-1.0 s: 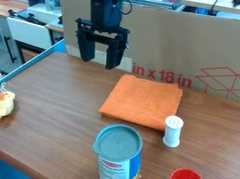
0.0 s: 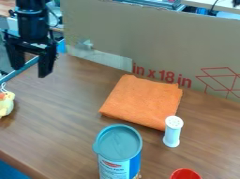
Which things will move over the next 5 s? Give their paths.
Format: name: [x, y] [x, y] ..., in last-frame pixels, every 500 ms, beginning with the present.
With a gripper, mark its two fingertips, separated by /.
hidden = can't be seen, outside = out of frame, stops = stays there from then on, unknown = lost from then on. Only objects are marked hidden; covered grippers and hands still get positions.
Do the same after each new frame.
yellow plush duck: [5, 104] [5, 104] [5, 104] [6, 105] [6, 105] [22, 94] [47, 75] [67, 60] [69, 63] [70, 66] [72, 70]
black robot gripper: [18, 68]/[44, 76] [3, 76]/[15, 85] [0, 86]/[4, 95] [1, 99]/[8, 104] [3, 113]/[11, 114] [18, 105]/[27, 105] [44, 84]/[51, 84] [64, 67]/[70, 67] [60, 63]/[72, 62] [57, 58]/[74, 58] [53, 54]/[76, 53]

